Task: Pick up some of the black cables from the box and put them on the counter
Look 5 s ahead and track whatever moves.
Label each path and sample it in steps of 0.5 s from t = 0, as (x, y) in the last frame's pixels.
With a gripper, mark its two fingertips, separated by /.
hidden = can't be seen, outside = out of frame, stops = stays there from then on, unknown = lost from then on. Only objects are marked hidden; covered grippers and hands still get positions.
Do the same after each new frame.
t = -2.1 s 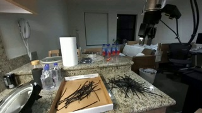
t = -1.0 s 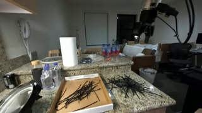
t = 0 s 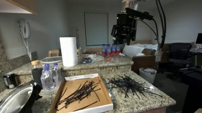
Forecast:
gripper: (128, 45)/(116, 44) (122, 46)/(110, 45) (104, 52)/(92, 49) (101, 53)/(89, 50) (94, 62)/(82, 61) (90, 72)/(78, 71) (92, 81)/(80, 79) (91, 83)/(79, 81) (91, 86)/(79, 85) (90, 89)/(78, 87) (89, 91)/(78, 90)

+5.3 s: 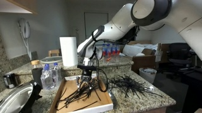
bunch of black cable ties: (82, 92) (82, 93) (81, 93) (80, 93) (78, 89) (78, 85) (79, 82) (79, 79) (85, 77) (92, 75) (100, 73)
bunch of black cable ties: (86, 90) (86, 90) (85, 91) (84, 91) (84, 89) (85, 87) (86, 85) (87, 84) (90, 84) (93, 85) (95, 86)
bunch of black cable ties: (88, 89) (88, 90) (87, 91) (87, 91) (87, 90) (88, 90) (88, 89) (89, 89) (91, 89) (92, 89) (94, 89)
gripper: (88, 92)/(79, 91) (86, 92)/(83, 91) (84, 91)/(83, 91) (82, 92)/(80, 92) (81, 87)/(80, 87) (80, 83)/(79, 83) (81, 80)/(79, 80) (82, 76)/(81, 76) (91, 69)/(90, 69) (98, 66)/(97, 66) (105, 70)/(104, 70)

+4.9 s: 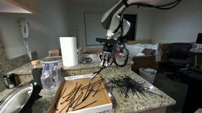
bunch of black cable ties: (98, 73) (111, 73) (119, 68) (119, 72) (118, 77) (119, 79) (119, 80) stops
gripper: (104, 69)/(103, 69) (115, 72)/(114, 72) (123, 68)/(122, 67) (121, 69)/(121, 69) (119, 77)/(119, 76) (120, 80)/(119, 78) (121, 82)/(118, 76) (124, 80)/(118, 72) (121, 75)/(113, 67) (116, 71)/(105, 65) (108, 59)/(95, 56)

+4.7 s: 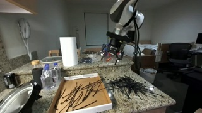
gripper: (114, 65)/(102, 60) (104, 63)/(91, 60) (90, 74)/(78, 71) (88, 77)/(77, 73) (90, 77)/(83, 73) (96, 78)/(91, 74) (100, 81)/(95, 76) (98, 82)/(93, 77) (97, 84)/(92, 79) (100, 86)/(95, 81) (102, 85)/(98, 81)

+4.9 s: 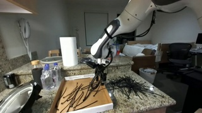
bunch of black cable ties: (95, 86) (95, 86) (94, 86) (92, 85) (91, 83) (96, 78) (112, 75) (123, 72) (125, 75) (124, 79) (124, 79)
gripper: (102, 85)/(97, 81) (101, 85)/(98, 83) (98, 84)/(98, 84) (96, 85)/(96, 85) (95, 82)/(95, 82) (102, 75)/(102, 75) (118, 75)/(118, 75) (131, 74)/(131, 74) (130, 75)/(130, 74) (128, 75)/(127, 72) (118, 75)/(115, 69)

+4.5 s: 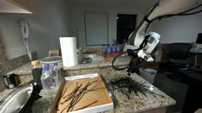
gripper: (128, 75)/(128, 72) (119, 75)/(116, 69) (107, 71)/(101, 65) (97, 75)/(90, 71) (93, 84)/(86, 80) (92, 85)/(85, 82) (93, 91)/(86, 87) (96, 92)/(89, 89) (100, 90)/(94, 86) (99, 90)/(95, 88) (97, 90)/(96, 89)

